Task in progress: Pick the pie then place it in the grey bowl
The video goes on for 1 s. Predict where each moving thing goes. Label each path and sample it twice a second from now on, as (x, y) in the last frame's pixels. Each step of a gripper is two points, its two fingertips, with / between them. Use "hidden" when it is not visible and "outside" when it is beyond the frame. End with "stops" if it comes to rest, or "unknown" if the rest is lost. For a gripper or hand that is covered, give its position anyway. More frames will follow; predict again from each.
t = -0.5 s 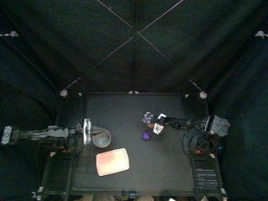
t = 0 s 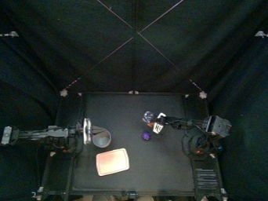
orange pie slice: (151, 125) (139, 122) (121, 130)
right gripper: (152, 127)/(152, 123) (139, 125)/(141, 120) (122, 133)/(123, 127)

